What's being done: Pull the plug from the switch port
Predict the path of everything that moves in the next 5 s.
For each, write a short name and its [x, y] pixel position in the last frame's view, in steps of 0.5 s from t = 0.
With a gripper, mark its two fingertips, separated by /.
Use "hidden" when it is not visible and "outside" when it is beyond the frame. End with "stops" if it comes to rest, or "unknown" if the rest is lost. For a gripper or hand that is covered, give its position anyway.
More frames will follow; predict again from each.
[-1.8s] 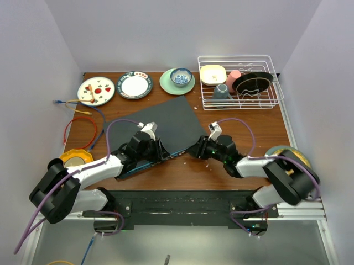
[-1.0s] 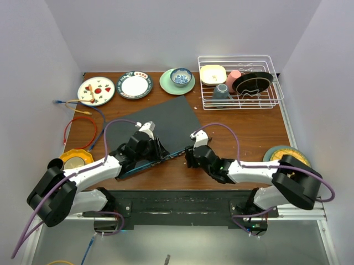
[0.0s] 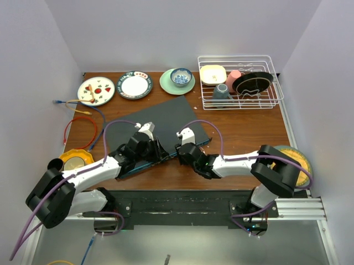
robot's right gripper: [180, 153]/[188, 150] [181, 153]/[185, 151] [181, 152]/[185, 151] [186, 151]/[187, 150] [185, 154]/[195, 151] [186, 151]/[204, 147] [186, 148]/[203, 144] [183, 155]/[196, 150] [180, 157]/[192, 152] [182, 153]/[190, 149] [180, 152]/[187, 149]

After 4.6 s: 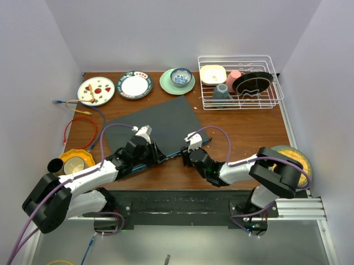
robot's left gripper: [162, 157]/[165, 156] [162, 157]/[165, 156] [162, 157]/[165, 156] [162, 157]/[165, 156] [162, 157]/[165, 156] [163, 157]/[167, 157] [158, 155]/[171, 159] [162, 152]/[173, 157] [165, 148]/[176, 152] stops

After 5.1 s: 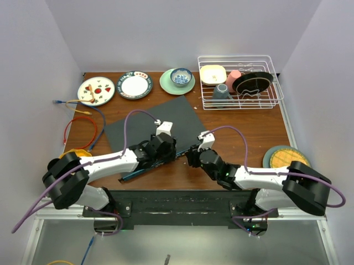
robot's left gripper: [163, 150]/[175, 152] [163, 153]/[171, 152] [159, 154]/[166, 152] [158, 154]/[165, 152] [158, 154]/[165, 152] [159, 153]/[166, 151] [157, 154]/[164, 152] [156, 155]/[163, 153] [155, 156]/[161, 154] stops
robot's right gripper: [186, 153]/[192, 152] [186, 149]/[190, 149] [185, 150]/[189, 152] [189, 156]/[192, 158] [186, 155]/[189, 157] [184, 146]/[187, 148] [180, 152]/[183, 153] [181, 155]/[185, 156] [177, 153]/[181, 154] [176, 156]/[180, 157] [177, 156]/[180, 158]

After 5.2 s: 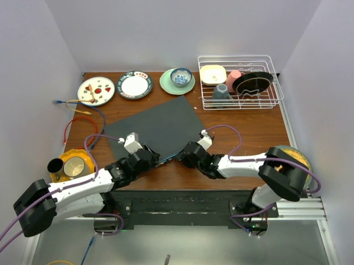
robot's right gripper: [177, 156]/[180, 158] [178, 156]/[181, 158] [180, 157]/[184, 159] [186, 158]/[189, 160] [181, 162]/[184, 164] [177, 160]/[180, 162] [179, 160]/[181, 162] [178, 158]/[181, 160] [178, 157]/[180, 159] stops

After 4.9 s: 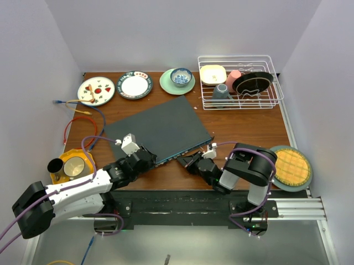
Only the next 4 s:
robot's left gripper: [150, 158]/[155, 156] [151, 158]/[155, 156] [151, 158]/[155, 155] [151, 158]/[155, 155] [151, 158]/[155, 155] [154, 157]/[158, 155] [158, 157]/[163, 156] [157, 157]/[165, 157] [155, 157]/[169, 156]
robot's right gripper: [178, 158]/[178, 158] [179, 158]/[179, 158] [181, 158]/[183, 160] [180, 158]/[181, 159] [180, 157]/[181, 158] [176, 150]/[178, 151] [179, 148]/[185, 149] [181, 151]/[197, 151] [181, 147]/[197, 146]

